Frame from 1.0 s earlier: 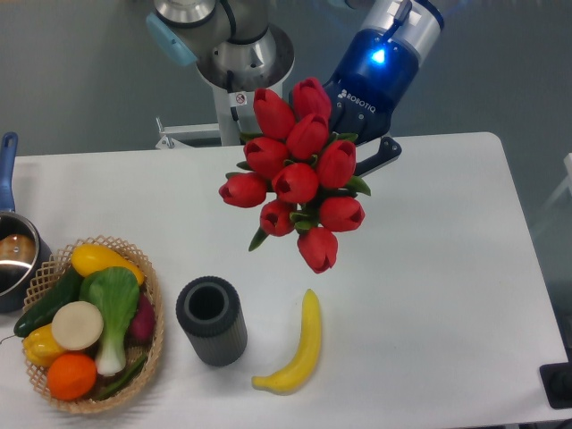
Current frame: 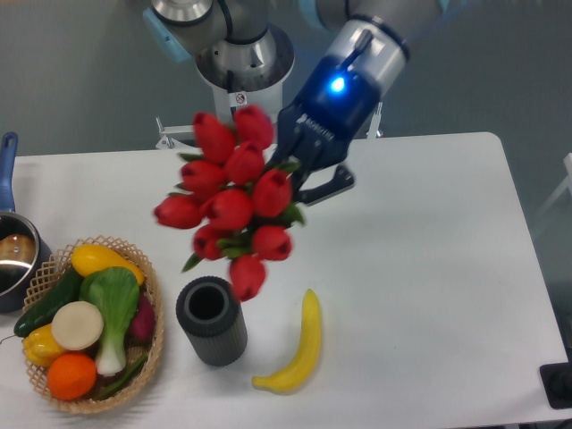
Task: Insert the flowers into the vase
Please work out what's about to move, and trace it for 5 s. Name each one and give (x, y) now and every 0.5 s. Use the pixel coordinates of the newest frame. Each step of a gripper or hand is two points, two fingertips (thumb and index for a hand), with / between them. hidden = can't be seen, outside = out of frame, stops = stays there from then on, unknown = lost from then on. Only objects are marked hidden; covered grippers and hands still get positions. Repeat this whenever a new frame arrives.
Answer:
red tulip bouquet: (232, 203) (146, 243) (113, 239) (134, 228) (153, 249) (169, 272) (181, 288) (188, 293) (188, 295) (190, 298) (194, 300)
gripper: (271, 222)/(253, 210) (192, 265)/(178, 251) (153, 275)/(142, 259) (159, 270)/(149, 252) (169, 288)/(159, 270) (181, 299)/(171, 282) (190, 312)/(180, 294) (194, 312)/(184, 294) (192, 313)/(182, 295) (195, 315)/(185, 297) (199, 320)/(189, 301)

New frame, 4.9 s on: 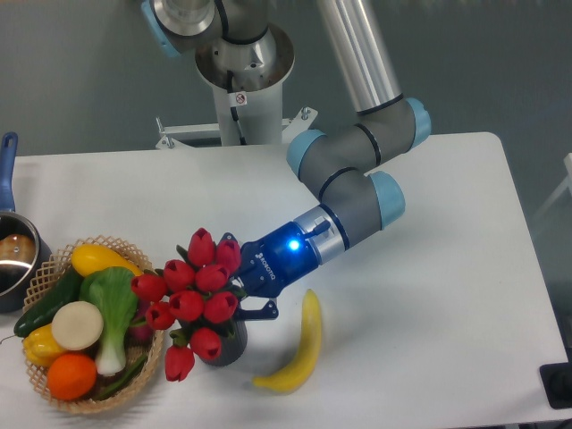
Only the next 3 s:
red tulip bouquet: (193, 300) (199, 298) (204, 292) (202, 295) (196, 297) (194, 297) (181, 271)
dark grey ribbed vase: (212, 321) (212, 321) (212, 321) (212, 321) (212, 321) (212, 321) (207, 301)
human hand: outside outside outside outside outside (191, 386)/(243, 354) (179, 370)/(229, 332)
gripper: (199, 320)/(188, 301) (204, 319)/(193, 301) (205, 319)/(194, 299) (211, 324)/(191, 290) (223, 329)/(191, 276) (239, 323)/(204, 278) (287, 272)/(245, 240)

